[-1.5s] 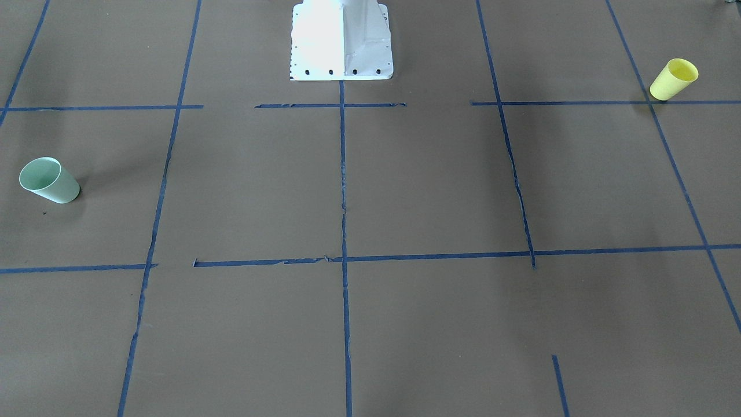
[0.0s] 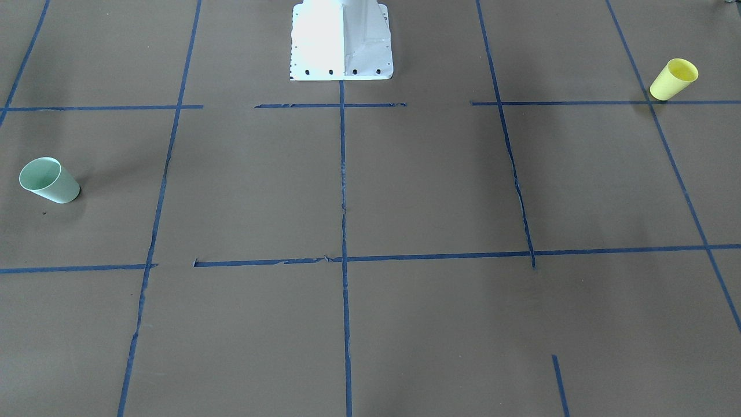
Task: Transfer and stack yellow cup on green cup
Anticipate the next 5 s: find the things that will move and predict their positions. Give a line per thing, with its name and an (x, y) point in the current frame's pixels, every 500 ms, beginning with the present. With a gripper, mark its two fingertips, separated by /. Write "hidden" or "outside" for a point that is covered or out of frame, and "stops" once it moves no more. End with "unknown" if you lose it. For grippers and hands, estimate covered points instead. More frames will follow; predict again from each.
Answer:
robot's left gripper: outside outside outside/(740, 94) outside/(725, 89) outside/(710, 75) outside/(702, 76) (730, 89)/(689, 93) (687, 107)/(653, 125) (675, 108)/(654, 139) (670, 89)/(668, 124) (660, 67)/(672, 99)

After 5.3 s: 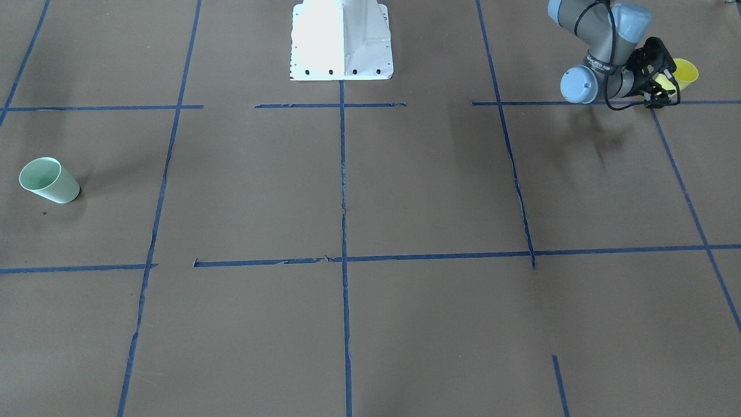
yellow cup: (674, 79) (674, 79) (674, 79) (678, 78) (684, 77) (690, 76) (701, 76) (708, 110) (687, 175) (620, 218) (539, 246)
robot's left gripper: (655, 63)/(672, 92) (658, 63)/(677, 91) (663, 67)/(682, 94) (662, 73)/(681, 100) (668, 74)/(687, 99) (683, 70)/(697, 89) (697, 70)/(707, 92) (710, 103)/(714, 127) (689, 174)/(683, 199) (653, 228)/(636, 249) (552, 252)/(520, 263)
robot's right gripper: outside outside outside outside outside outside outside outside outside (34, 137)/outside (98, 151)/(54, 173)

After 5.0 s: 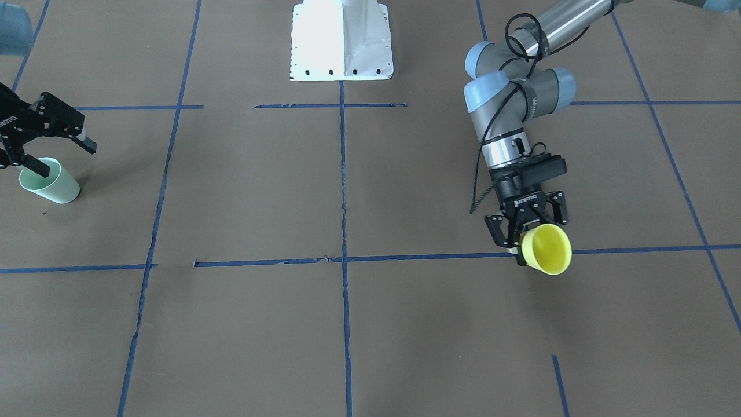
yellow cup: (544, 248) (466, 215) (388, 182) (361, 159) (343, 142) (340, 139) (338, 136) (336, 134) (334, 135) (331, 140) (290, 152)
robot's left gripper: (559, 253)/(527, 265) (457, 232)/(422, 227) (397, 203)/(369, 186) (367, 180)/(343, 160) (350, 166)/(329, 147) (349, 161)/(326, 143) (347, 158)/(324, 141) (344, 157)/(322, 139) (343, 156)/(320, 138) (346, 155)/(316, 132) (344, 153)/(312, 128)
robot's right gripper: (93, 151)/(49, 173) (181, 152)/(139, 172) (263, 142)/(218, 160) (318, 154)/(273, 167) (334, 158)/(289, 169) (339, 145)/(296, 156) (343, 137)/(301, 149) (338, 140)/(311, 147) (331, 142)/(317, 146) (322, 148)/(318, 149) (307, 168)/(304, 168)

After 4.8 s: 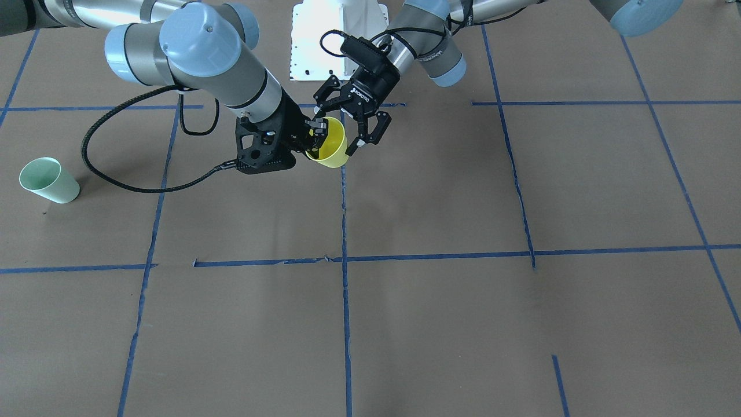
yellow cup: (329, 142) (230, 166) (130, 190) (58, 197) (35, 174) (33, 170) (42, 176) stops
robot's left gripper: (345, 154)/(313, 129) (343, 153)/(311, 128) (345, 154)/(311, 130) (344, 155)/(309, 130) (342, 155)/(306, 130) (342, 155)/(306, 130) (341, 155)/(305, 129) (332, 153)/(295, 128) (341, 166)/(303, 145) (357, 180)/(317, 162) (397, 190)/(355, 175)
robot's right gripper: (316, 156)/(314, 157) (263, 196)/(262, 195) (127, 219)/(126, 218) (32, 193)/(31, 192) (10, 167)/(8, 166) (8, 161)/(6, 161) (8, 161)/(4, 161) (21, 163)/outside (17, 166)/outside outside outside

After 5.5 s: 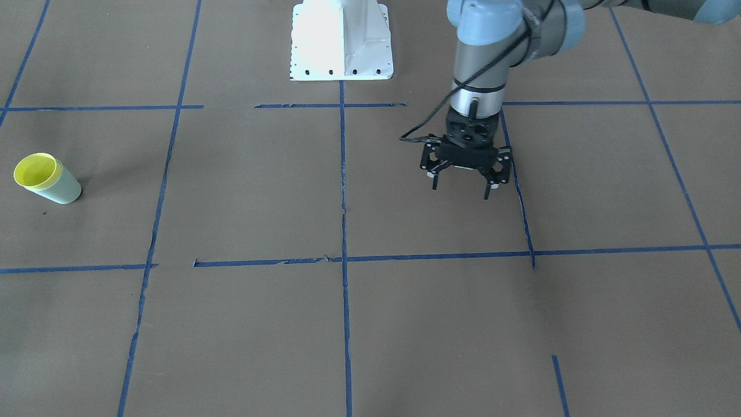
robot's left gripper: (486, 196)/(439, 188) (621, 190)/(572, 187) outside/(708, 160) outside outside outside outside outside stops

